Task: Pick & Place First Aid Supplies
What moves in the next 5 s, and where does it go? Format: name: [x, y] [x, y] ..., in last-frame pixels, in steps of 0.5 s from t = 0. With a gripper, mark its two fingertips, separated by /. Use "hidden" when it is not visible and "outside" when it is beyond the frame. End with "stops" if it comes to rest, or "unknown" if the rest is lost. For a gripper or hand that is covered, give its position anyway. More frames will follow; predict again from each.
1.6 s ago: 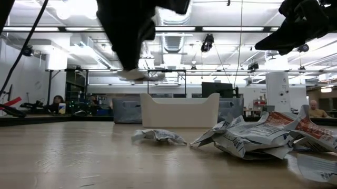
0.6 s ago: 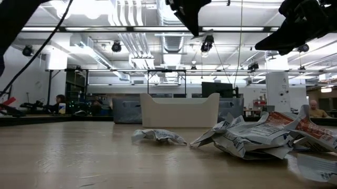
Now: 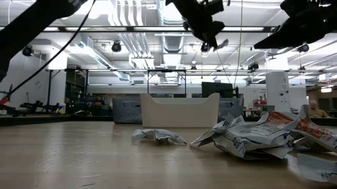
small white sachet: [221, 45] [220, 58] [218, 71] [217, 80] [219, 74] [220, 67] [221, 62] [222, 62] [222, 64] [223, 65] [223, 66]
robot's left gripper: [212, 44]/[212, 44] [212, 71]/[212, 71] [210, 77]/[210, 77] [210, 76]/[210, 76] [211, 67]/[211, 67] [212, 61]/[212, 61] [214, 58]/[214, 58] [214, 58]/[214, 58] [213, 58]/[213, 58] [211, 58]/[211, 59] [190, 61]/[191, 63]
robot's right gripper: [255, 48]/[254, 48] [253, 50]/[254, 50] [258, 41]/[259, 42] [247, 49]/[249, 51] [235, 59]/[240, 64] [223, 58]/[230, 64] [218, 59]/[224, 65] [220, 60]/[222, 61] [221, 60]/[221, 60] [221, 60]/[221, 60] [221, 66]/[222, 66]

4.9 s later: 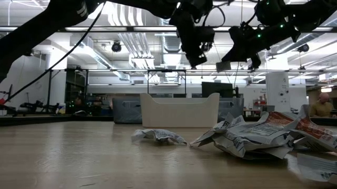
robot's left gripper: [192, 57]/[193, 59] [180, 68]/[181, 69] [170, 68]/[171, 69] [154, 57]/[155, 56] [137, 58]/[139, 58] [138, 60]/[139, 60] [138, 63]/[139, 62] [141, 53]/[142, 51] [130, 39]/[130, 37] [118, 45]/[118, 43] [115, 49]/[115, 47]
robot's right gripper: [221, 61]/[221, 62] [211, 86]/[211, 86] [209, 98]/[209, 98] [212, 106]/[212, 106] [212, 101]/[213, 101] [210, 88]/[213, 90] [223, 67]/[223, 71] [243, 31]/[237, 41] [237, 63]/[231, 73] [223, 62]/[223, 76] [241, 79]/[246, 93]

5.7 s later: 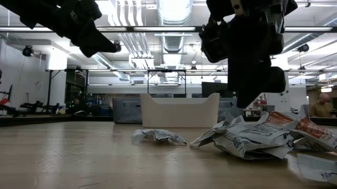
small white sachet: [232, 124] [232, 128] [232, 132] [233, 134] [226, 111] [206, 64] [199, 46] [207, 65] [216, 86] hidden hidden
blue and white medicine packet: [212, 135] [211, 136] [210, 136] [211, 137] [203, 145] [199, 148] stops
orange and white medicine packet: [264, 129] [267, 128] [270, 127] [282, 126] [271, 131] [264, 134] stops
orange and white medicine packet: [314, 130] [317, 128] [321, 125] [327, 117] [326, 126] [325, 132] stops
large white printed packet: [247, 145] [251, 146] [254, 146] [267, 147] [267, 149] stops
robot's right gripper: [233, 91]/[241, 105] [225, 128]/[235, 141] [228, 134]/[233, 140] [230, 136]/[230, 136] [217, 103]/[217, 103] [199, 59]/[199, 59] [204, 34]/[204, 34] [209, 59]/[210, 59] [218, 82]/[218, 82] [219, 102]/[219, 102] [217, 103]/[217, 103]

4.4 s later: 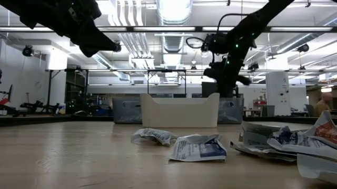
robot's left gripper: [115, 46]/[114, 44] [115, 46]/[114, 44] [115, 47]/[114, 44] [115, 48]/[114, 45] [115, 48]/[114, 46] [115, 48]/[114, 46] [116, 40]/[114, 38] [115, 40]/[114, 36] [121, 24]/[120, 20] stops
robot's right gripper: [219, 99]/[219, 99] [218, 103]/[218, 103] [214, 103]/[216, 103] [208, 84]/[211, 85] [200, 54]/[201, 56] [199, 36]/[199, 40] [196, 36]/[196, 40] [227, 45]/[227, 48] [266, 34]/[265, 36] [284, 30]/[282, 32] [271, 19]/[270, 20]

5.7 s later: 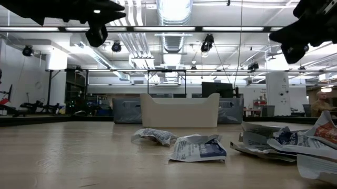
robot's left gripper: [124, 13]/[123, 9] outside [131, 44]/[132, 39] [136, 85]/[139, 80] [139, 77]/[142, 72] [146, 98]/[150, 94] [145, 108]/[149, 105] [143, 112]/[153, 106] [138, 119]/[150, 113] [139, 126]/[151, 120] [133, 142]/[144, 139]

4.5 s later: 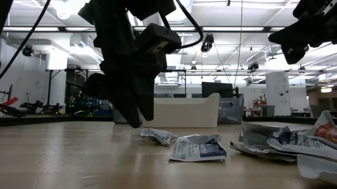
crumpled white printed packet: [155, 136] [153, 134] [140, 130] [135, 130] [134, 130] [134, 130] [134, 130] [134, 131] [131, 130] [138, 117] [162, 79]
robot's left gripper: [139, 125]/[151, 118] [133, 142]/[145, 139] [133, 142]/[133, 142] [133, 127]/[133, 127] [134, 122]/[134, 122] [139, 117]/[143, 116] [131, 122]/[137, 122] [125, 142]/[131, 144] [127, 142]/[127, 142] [141, 114]/[141, 114] [172, 66]/[172, 66]

